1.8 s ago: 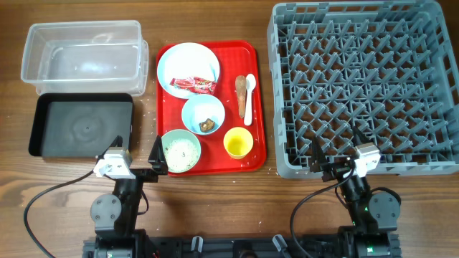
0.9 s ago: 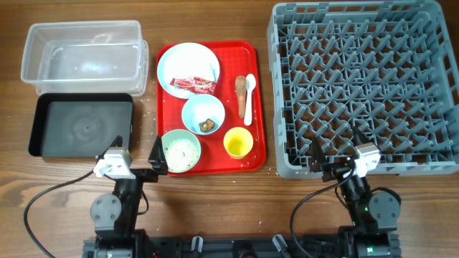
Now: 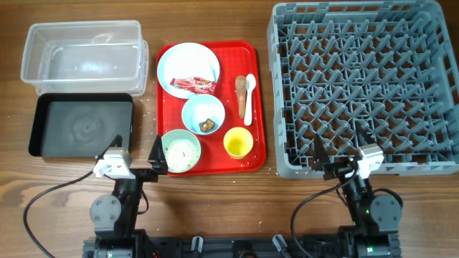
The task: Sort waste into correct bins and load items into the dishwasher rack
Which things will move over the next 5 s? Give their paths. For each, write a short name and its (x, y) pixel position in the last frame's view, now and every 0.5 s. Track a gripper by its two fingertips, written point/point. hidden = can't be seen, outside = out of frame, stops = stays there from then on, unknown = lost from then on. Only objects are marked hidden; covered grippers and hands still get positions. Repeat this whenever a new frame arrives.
red candy wrapper: (194, 85) (194, 85) (194, 85) (194, 85) (194, 85) (194, 85) (194, 85) (195, 85) (196, 82) (194, 76) (129, 40)
crumpled white napkin: (191, 71) (191, 71) (191, 71) (191, 71) (191, 71) (191, 71) (191, 71) (193, 72) (197, 75) (197, 71) (133, 35)
robot's left gripper: (121, 136)/(157, 135) (110, 127)/(150, 127) (98, 77)/(142, 77) (129, 35)/(168, 34) (151, 48)/(185, 43) (152, 30)/(177, 16) (173, 58)/(192, 42) (177, 84)/(199, 62) (186, 88)/(199, 75) (191, 78)/(191, 78) (114, 22)/(114, 22)
robot's right gripper: (317, 134)/(355, 126) (327, 130)/(370, 120) (331, 114)/(378, 103) (323, 99)/(365, 90) (308, 103)/(343, 98) (304, 105)/(337, 103) stops

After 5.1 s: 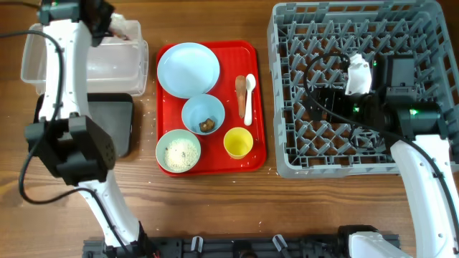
red candy wrapper: (113, 31) (114, 53) (115, 64) stops
crumpled white napkin: (117, 26) (116, 48) (116, 59) stops
blue bowl: (203, 114) (203, 114) (203, 114) (203, 114) (202, 113) (200, 110) (195, 103) (139, 107) (99, 102) (92, 92) (122, 86)
brown food scrap: (207, 125) (207, 125) (207, 125) (207, 125) (206, 125) (201, 121) (204, 113) hidden hidden hidden (98, 148)
robot's left gripper: (102, 24)/(103, 23) (90, 52)/(104, 21) (105, 49)/(132, 26) (197, 95)/(226, 91) (218, 105)/(227, 105) (221, 108)/(221, 108) (225, 90)/(225, 90) (126, 89)/(126, 89) (91, 87)/(91, 87) (76, 78)/(76, 78) (104, 69)/(104, 69)

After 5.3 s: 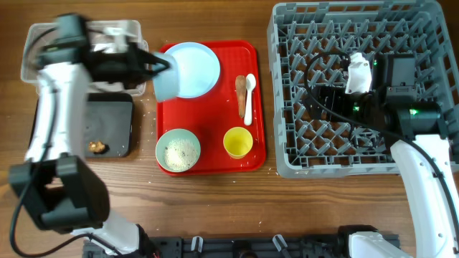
blue bowl: (166, 77) (196, 106) (199, 113) (201, 112) (204, 110) stops
green bowl: (179, 150) (179, 150) (179, 150) (182, 150) (186, 148) (186, 148) (184, 149) (179, 149) (158, 136) (127, 115) (106, 105)
white rice: (181, 154) (181, 154) (181, 154) (184, 154) (189, 153) (189, 153) (186, 153) (182, 153) (160, 138) (127, 117) (104, 113)
robot's left gripper: (175, 69)/(175, 69) (218, 106)/(218, 106) (208, 105)/(220, 105) (183, 141)/(196, 139) (188, 146)/(199, 145) (197, 130)/(210, 128) (203, 145)/(207, 144) (203, 149)/(203, 149) (190, 124)/(190, 124) (132, 99)/(132, 99) (103, 92)/(103, 92)

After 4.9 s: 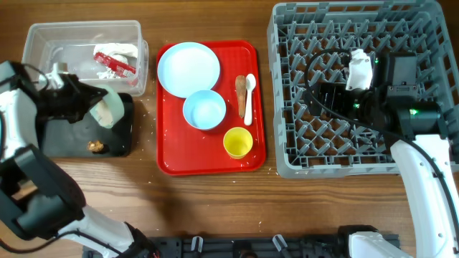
green bowl: (107, 107) (102, 100) (97, 94) (93, 87) (88, 94) (105, 106) (161, 135) (180, 140) (188, 144) stops
white rice: (104, 112) (102, 116) (100, 121) (98, 125) stops
robot's left gripper: (107, 92)/(107, 92) (82, 81)/(82, 81) (75, 75)/(75, 75) (76, 79)/(76, 79) (67, 83)/(67, 83) (97, 93)/(97, 93) (175, 127)/(175, 127) (202, 135)/(206, 134) (203, 133)/(216, 132) (216, 116)/(231, 118) (213, 130)/(228, 130)

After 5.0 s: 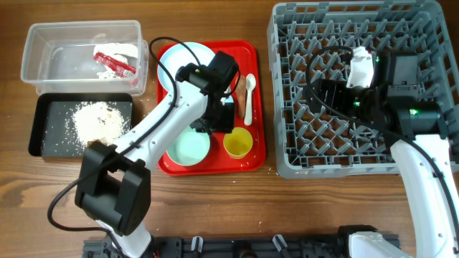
yellow cup: (238, 143) (239, 143) (235, 115) (226, 78) (224, 64) (227, 66) (229, 67) (228, 68) (234, 67) (249, 66) (274, 81)
robot's left gripper: (213, 130)/(228, 130) (225, 142)/(234, 142) (229, 130)/(229, 130) (205, 79)/(205, 79) (208, 73)/(208, 73) (212, 76)/(212, 76) (213, 77)/(213, 77) (213, 76)/(213, 76) (213, 79)/(213, 74) (211, 83)/(213, 76) (179, 94)/(189, 90)
robot's right gripper: (304, 91)/(337, 94) (304, 91)/(337, 94) (303, 91)/(335, 94) (286, 70)/(309, 63) (251, 71)/(255, 51) (238, 74)/(239, 55) (239, 76)/(238, 58) (232, 79)/(230, 64) (234, 77)/(233, 63) (257, 61)/(260, 54) (271, 79)/(285, 82)

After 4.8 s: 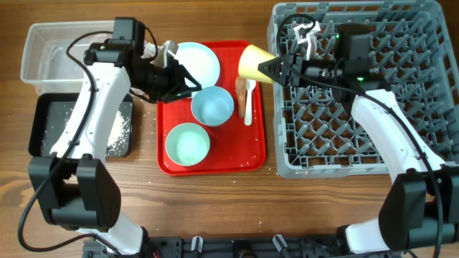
blue bowl: (212, 106) (212, 106) (212, 106) (212, 106) (212, 106) (212, 106) (212, 106) (219, 102) (252, 79) (284, 56) (311, 38)
yellow cup: (257, 64) (298, 105) (320, 138) (310, 145) (301, 152) stops
robot's left gripper: (192, 93)/(200, 88) (170, 89)/(180, 86) (168, 89)/(179, 86) (168, 89)/(179, 86) (167, 89)/(179, 85) (164, 90)/(182, 84) (162, 90)/(182, 83) (150, 90)/(172, 81) (144, 92)/(177, 78) stops
robot's right gripper: (261, 68)/(270, 68) (297, 107)/(316, 112) (313, 133)/(337, 140) (297, 143)/(320, 147) (293, 139)/(320, 144) (258, 73)/(283, 74) (229, 83)/(244, 84) (229, 100)/(239, 100) (232, 103)/(232, 103) (281, 59)/(282, 59) (349, 30)/(349, 30)

